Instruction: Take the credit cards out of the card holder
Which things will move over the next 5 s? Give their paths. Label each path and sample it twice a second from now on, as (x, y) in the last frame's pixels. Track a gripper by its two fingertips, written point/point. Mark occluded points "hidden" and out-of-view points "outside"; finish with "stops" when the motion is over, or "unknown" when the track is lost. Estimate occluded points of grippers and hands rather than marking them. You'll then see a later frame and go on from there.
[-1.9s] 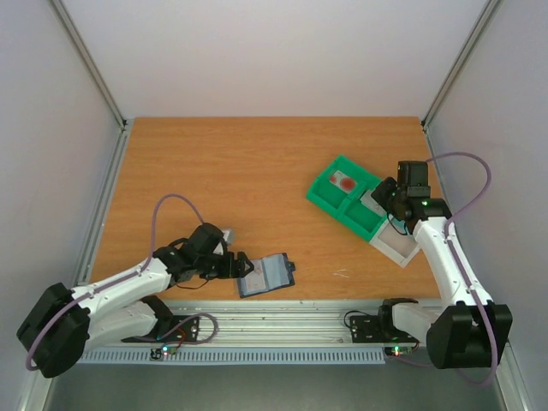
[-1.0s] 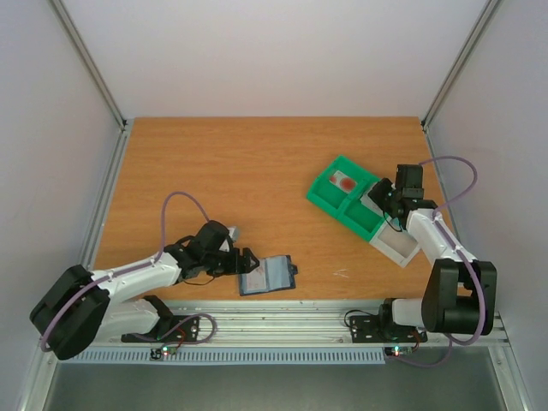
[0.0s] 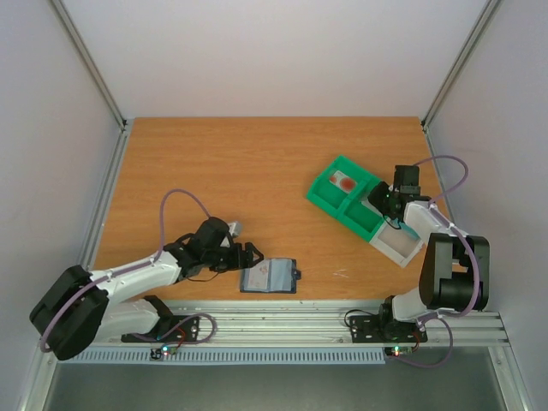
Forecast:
robot's left gripper: (243, 261)/(263, 258) (238, 260)/(259, 258) (233, 259)/(255, 257) (230, 261)/(252, 260) (229, 261)/(251, 261) (235, 263)/(253, 262) (247, 266)/(251, 266) (251, 272)/(251, 272) stops
robot's right gripper: (372, 193)/(376, 194) (379, 192)/(383, 193) (385, 192)/(391, 194) (379, 192)/(381, 192) (377, 197)/(378, 197) (372, 186)/(376, 188) (332, 213)/(337, 214) (280, 255)/(285, 253) (263, 265)/(268, 263) (265, 270)/(268, 268) (266, 267)/(266, 267)

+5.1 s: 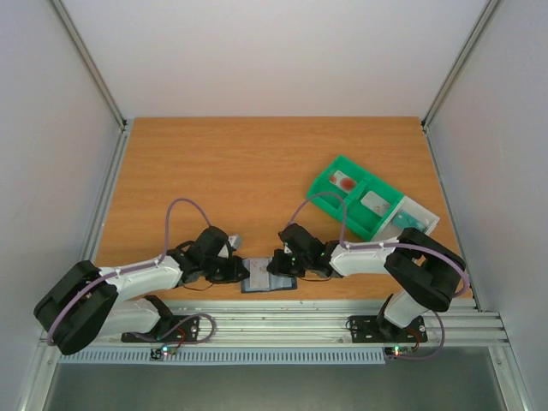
white card with faint pattern: (259, 274) (259, 274) (262, 274) (265, 272) (269, 271) (274, 269) (275, 257) (272, 245) (271, 245) (273, 250) (272, 263)
robot's left gripper: (248, 275)/(249, 275) (248, 275)/(249, 275) (248, 274)/(249, 274) (247, 274)/(248, 274) (247, 274)/(248, 274) (245, 274)/(248, 274) (251, 256)/(262, 254) (257, 246)/(264, 243) (264, 243)/(264, 243) (265, 249)/(265, 249) (264, 267)/(264, 267)
robot's right gripper: (267, 267)/(267, 267) (269, 268)/(269, 268) (267, 268)/(270, 267) (268, 267)/(268, 267) (272, 264)/(272, 264) (280, 262)/(280, 262) (281, 250)/(281, 250) (280, 236)/(280, 236) (279, 237)/(279, 237) (288, 241)/(295, 236) (291, 257)/(296, 246)

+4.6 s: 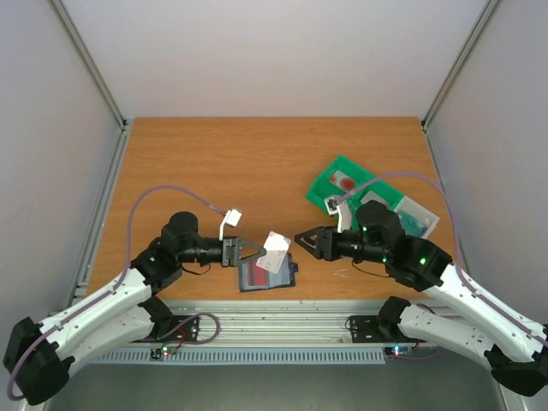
white card with faint pattern: (274, 252) (272, 267) (270, 277) (270, 278) (269, 280) (269, 279) (269, 278) (276, 261) (326, 226) (371, 202) (374, 203)
robot's left gripper: (266, 252)/(266, 252) (264, 271)/(264, 271) (263, 274)/(263, 274) (263, 275)/(263, 275) (262, 277)/(262, 277) (262, 276)/(262, 276) (262, 275)/(262, 275) (252, 258)/(262, 270) (232, 249)/(253, 259) stops
robot's right gripper: (295, 241)/(302, 234) (286, 262)/(290, 251) (279, 268)/(282, 259) (279, 268)/(280, 264) (278, 269)/(279, 266) (277, 270)/(278, 264) (278, 267)/(278, 267) (284, 253)/(284, 253) (326, 204)/(326, 204) (376, 192)/(376, 192) (382, 183)/(382, 183)

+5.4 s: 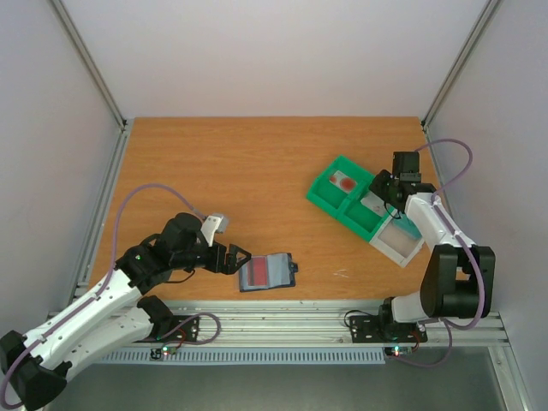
robot's left gripper: (227, 248)/(251, 257) (227, 248)/(250, 256) (226, 248)/(250, 256) (226, 248)/(250, 256) (226, 248)/(250, 255) (226, 248)/(250, 255) (225, 247)/(249, 255) (227, 250)/(250, 256) (235, 259)/(253, 261) (245, 271)/(257, 270) (246, 269)/(256, 267)
robot's right gripper: (380, 182)/(380, 182) (377, 185)/(377, 185) (377, 188)/(378, 189) (379, 190)/(382, 191) (380, 190)/(387, 191) (376, 189)/(376, 189) (374, 198)/(374, 198) (375, 192)/(377, 192) (352, 198)/(359, 199) (304, 236)/(312, 234) (271, 260)/(278, 257)

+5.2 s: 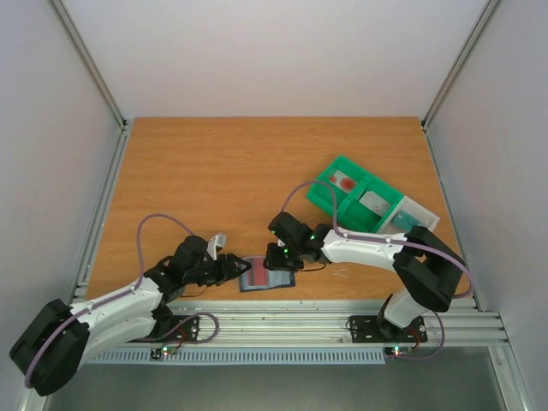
card with red circles: (258, 271) (256, 271) (254, 271) (256, 271) (258, 271) (259, 271) (261, 271) (269, 271) stops
robot's left gripper: (241, 270)/(251, 266) (241, 268)/(250, 264) (245, 269)/(254, 265) (246, 269)/(255, 265) (252, 265)/(259, 262) (256, 266)/(263, 261) (262, 266)/(268, 261) (268, 265)/(274, 261) (261, 264)/(267, 260) (257, 269)/(264, 265) (256, 269)/(262, 265)
robot's right gripper: (263, 265)/(269, 263) (265, 270)/(266, 270) (264, 270)/(264, 270) (263, 270)/(263, 270) (262, 270)/(262, 270) (261, 269)/(261, 269) (272, 260)/(272, 260) (287, 250)/(288, 250) (275, 257)/(276, 256) (274, 265)/(276, 264) (275, 267)/(277, 267)

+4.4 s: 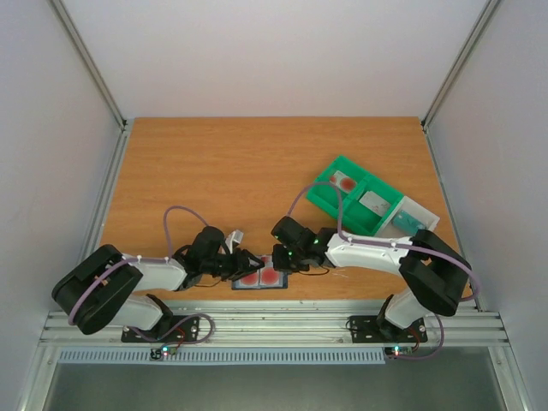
card with red circles: (269, 271) (269, 271) (268, 271) (268, 271) (267, 270) (258, 268) (246, 259) (240, 244) (248, 242) (261, 253) (268, 267)
robot's left gripper: (257, 269)/(264, 265) (256, 269)/(262, 265) (258, 268)/(262, 266) (262, 268)/(262, 268) (262, 267)/(262, 267) (255, 265)/(255, 265) (238, 256)/(238, 256) (234, 244)/(234, 244) (236, 241)/(237, 239) (243, 238)/(246, 240) (249, 249)/(254, 256)
robot's right gripper: (273, 263)/(275, 263) (276, 267)/(277, 266) (274, 266)/(275, 266) (274, 266)/(275, 266) (275, 266)/(275, 266) (275, 266)/(275, 265) (270, 260)/(274, 258) (247, 251)/(258, 249) (249, 248)/(249, 248) (269, 263)/(269, 263) (277, 275)/(277, 275)

